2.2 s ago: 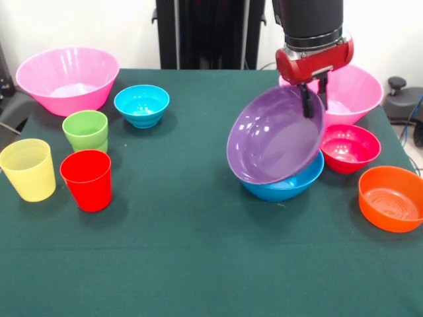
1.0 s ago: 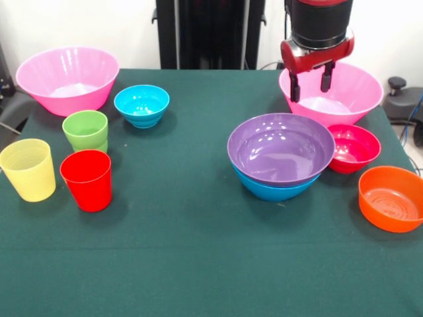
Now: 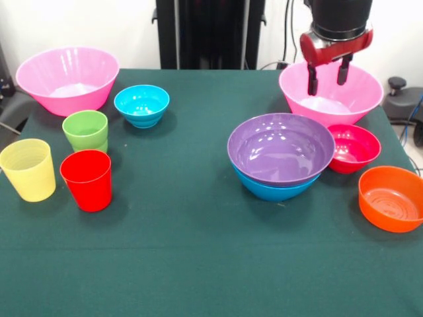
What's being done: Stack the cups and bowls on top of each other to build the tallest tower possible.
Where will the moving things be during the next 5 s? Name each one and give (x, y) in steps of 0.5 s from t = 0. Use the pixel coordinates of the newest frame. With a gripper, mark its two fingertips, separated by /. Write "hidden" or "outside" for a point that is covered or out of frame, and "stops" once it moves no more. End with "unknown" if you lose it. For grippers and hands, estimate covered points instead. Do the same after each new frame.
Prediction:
gripper: (343, 84)/(322, 92) (371, 74)/(350, 82) (377, 71)/(356, 79) (374, 72)/(353, 79) (372, 73)/(351, 80) (363, 75)/(341, 82) (358, 76)/(336, 83) (353, 77)/(331, 84) (328, 82)/(304, 88) (329, 82)/(304, 88) (346, 79)/(322, 85)

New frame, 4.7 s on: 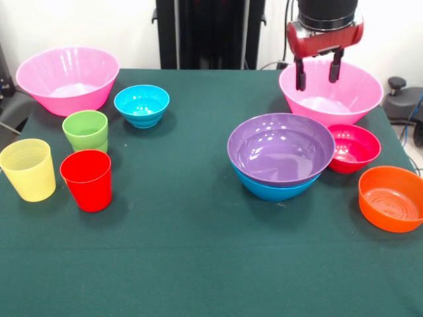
orange bowl: (394, 199) (394, 199) (394, 199) (394, 199) (394, 199) (394, 199) (394, 199) (394, 199) (392, 196) (394, 199) (400, 217)
gripper: (336, 81)/(312, 87) (365, 93)/(340, 100) outside/(397, 121) outside/(413, 125) outside/(421, 164) (418, 177)/(396, 187) (404, 187)/(380, 196) (407, 192)/(385, 200) (398, 209)/(377, 216) (385, 224)/(365, 230) (377, 231)/(370, 233)

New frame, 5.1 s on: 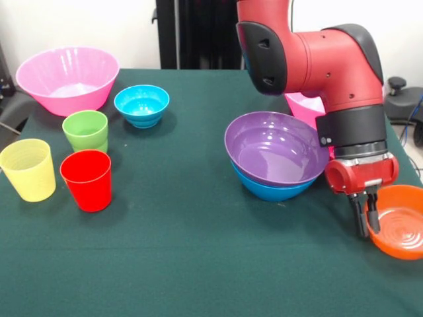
orange bowl: (401, 222) (404, 231) (401, 227) (406, 182) (422, 140) (422, 89) (383, 56) (306, 57) (333, 64) (346, 75) (331, 72)
gripper: (377, 231)/(370, 233) (378, 238)/(377, 238) (377, 236)/(376, 236) (389, 196)/(389, 196) outside outside (359, 69)/(359, 69) (273, 70)/(273, 70) (308, 76)/(308, 76) (331, 92)/(331, 92) (307, 86)/(307, 86)

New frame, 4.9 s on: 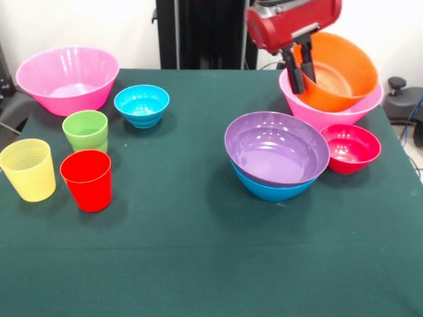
orange bowl: (334, 72) (318, 73) (311, 87) (293, 102) (278, 118) (278, 151) stops
gripper: (311, 87)/(311, 87) (292, 86)/(292, 86) (292, 104)/(292, 104) (278, 117)/(278, 117) (262, 134)/(262, 134) (282, 130)/(264, 147) (299, 127)/(282, 145) (341, 100)/(325, 119) (386, 60)/(371, 80) (355, 54)/(336, 74) (334, 54)/(314, 74)

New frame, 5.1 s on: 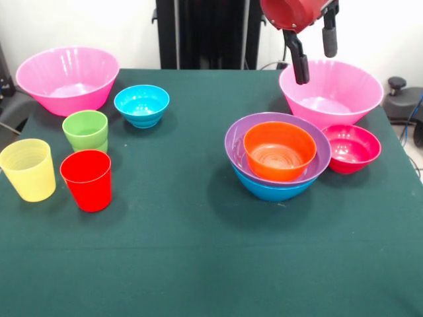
gripper: (334, 54)/(313, 74) (323, 55)/(302, 75) (299, 55)/(277, 75) (238, 59)/(215, 78) (220, 59)/(200, 80) (199, 48)/(182, 70) (168, 31)/(151, 55) (136, 25)/(118, 50) (122, 28)/(106, 53) (118, 30)/(101, 56) (73, 33)/(51, 56)

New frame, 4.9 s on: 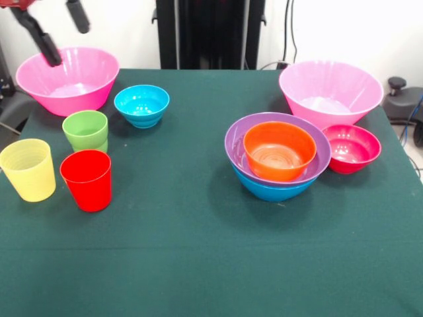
gripper: (86, 33)/(66, 57) (42, 22)/(19, 44) (42, 30)/(20, 50) (59, 59)/(39, 78) (72, 98)/(52, 117) (69, 106)/(49, 124) (71, 102)/(53, 120) (60, 92)/(41, 110) (47, 78)/(25, 95) (52, 58)/(33, 74) (61, 68)/(43, 84)

